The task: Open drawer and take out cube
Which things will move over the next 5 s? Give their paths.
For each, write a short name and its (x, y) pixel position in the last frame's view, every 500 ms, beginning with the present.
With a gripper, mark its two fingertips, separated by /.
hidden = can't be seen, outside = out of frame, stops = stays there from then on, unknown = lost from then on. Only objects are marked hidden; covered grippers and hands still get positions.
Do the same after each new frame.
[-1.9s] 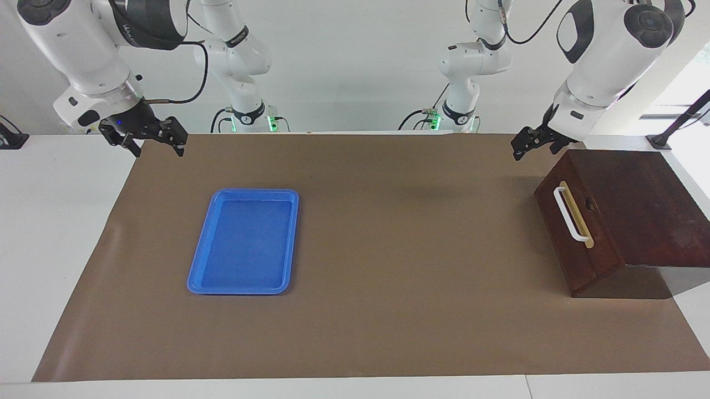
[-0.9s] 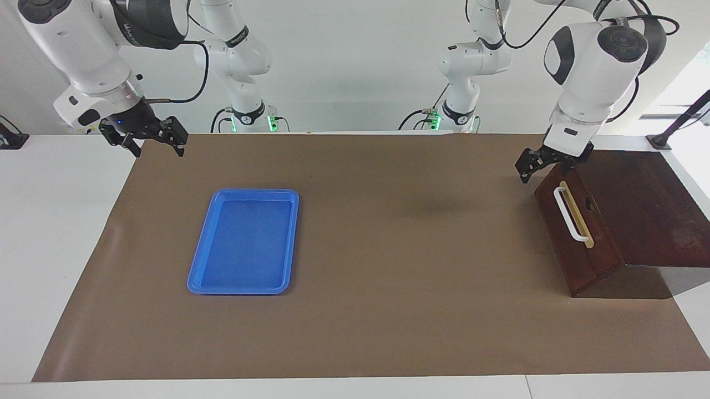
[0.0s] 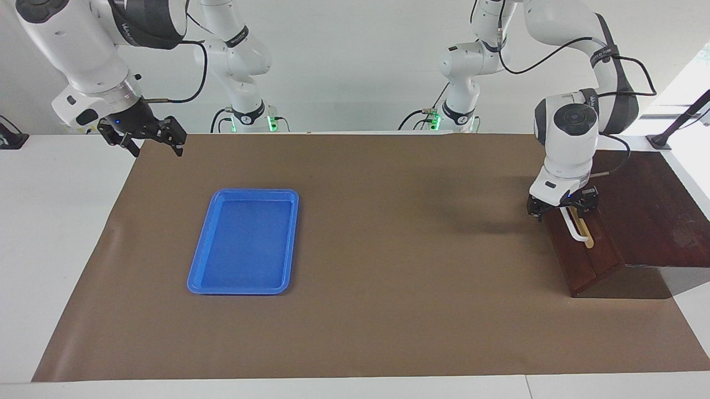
yellow cube: hidden hidden (586, 208) (559, 208) (549, 207) (549, 207) (549, 207) (549, 207) (550, 207) (518, 199) (458, 193)
wooden drawer with white handle: (609, 217) (607, 217) (597, 217) (571, 217) (561, 217) stops
robot's left gripper: (547, 222)/(585, 218) (536, 225)/(572, 222) (521, 231)/(556, 226) (485, 229)/(518, 222) (497, 217)/(529, 205) (561, 207)/(572, 183) (573, 213)/(563, 185) (566, 220)/(550, 194) (563, 216)/(554, 201) (544, 206)/(532, 189) (467, 199)/(455, 184)
robot's right gripper: (138, 154)/(179, 153) (134, 153)/(174, 153) (134, 153)/(174, 153) (134, 153)/(174, 153) (134, 153)/(174, 153) (134, 153)/(174, 153) (134, 153)/(174, 153) (134, 154)/(175, 153) (134, 154)/(175, 153) (139, 154)/(178, 154) (225, 158)/(248, 174)

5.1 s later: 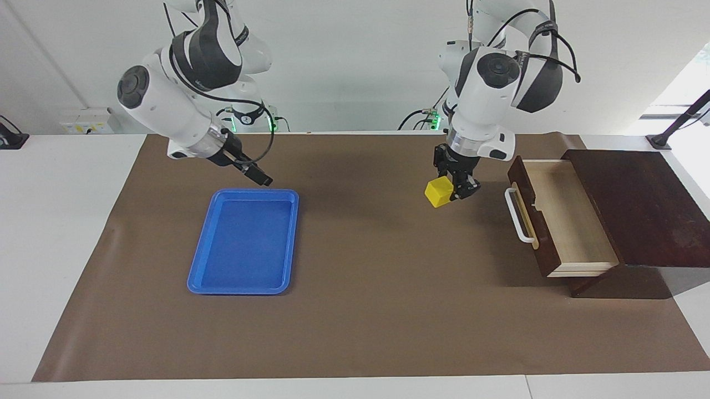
yellow cube: (439, 192) (403, 182) (388, 178) stops
robot's left gripper: (452, 200)/(440, 185) (409, 192)/(400, 178) (399, 188)/(391, 174) (399, 188)/(391, 175) (401, 189)/(393, 175) (402, 189)/(394, 176) (401, 189)/(393, 175) (400, 188)/(392, 175) (399, 188)/(391, 174) (398, 186)/(391, 173) (405, 189)/(393, 169)
robot's right gripper: (253, 165)/(272, 184) (325, 177)/(336, 200) (356, 190)/(361, 217) (370, 175)/(377, 201) (372, 167)/(380, 191) (372, 169)/(380, 193) (372, 169)/(379, 193) (378, 166)/(387, 190) (380, 170)/(387, 190) stops

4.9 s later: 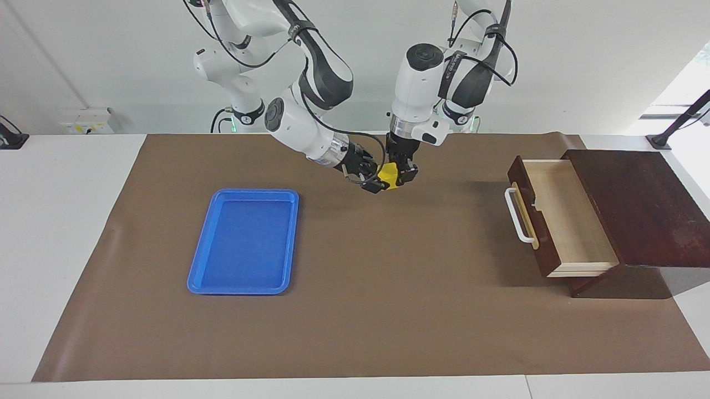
yellow cube: (387, 176) (381, 182) (302, 206) (261, 219) (245, 228) (239, 233) (242, 237) stops
wooden drawer with white handle: (561, 217) (561, 217) (563, 217) (576, 217) (597, 217) (608, 217) stops
robot's left gripper: (403, 188)/(392, 170) (456, 205)/(439, 180) (523, 218)/(506, 191) (555, 218)/(544, 192) (578, 216)/(567, 189) (582, 215)/(571, 188) (567, 206)/(562, 179) (534, 168)/(551, 147) (519, 154)/(550, 144) stops
robot's right gripper: (383, 173)/(388, 187) (375, 176)/(379, 190) (295, 201)/(294, 218) (249, 214)/(251, 230) (232, 225)/(235, 239) (235, 227)/(237, 241) (236, 222)/(239, 248) (233, 217)/(236, 244) (195, 179)/(208, 201) (144, 144)/(178, 148) (126, 155)/(167, 152)

